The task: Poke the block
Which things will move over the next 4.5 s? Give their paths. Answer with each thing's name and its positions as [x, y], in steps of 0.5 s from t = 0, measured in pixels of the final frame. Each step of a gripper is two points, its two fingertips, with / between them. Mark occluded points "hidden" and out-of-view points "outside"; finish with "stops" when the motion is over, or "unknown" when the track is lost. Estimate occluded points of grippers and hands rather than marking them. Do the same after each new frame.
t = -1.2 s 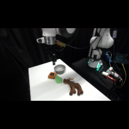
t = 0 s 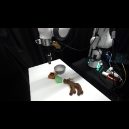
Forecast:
gripper: [49, 59]/[50, 64] [47, 60]/[47, 61] [47, 62]/[47, 62] [47, 66]/[47, 66] [49, 69]/[49, 70] [51, 72]/[51, 73] [52, 74]/[52, 75] [52, 74]/[52, 75] [51, 73]/[51, 73] [51, 67]/[51, 68]

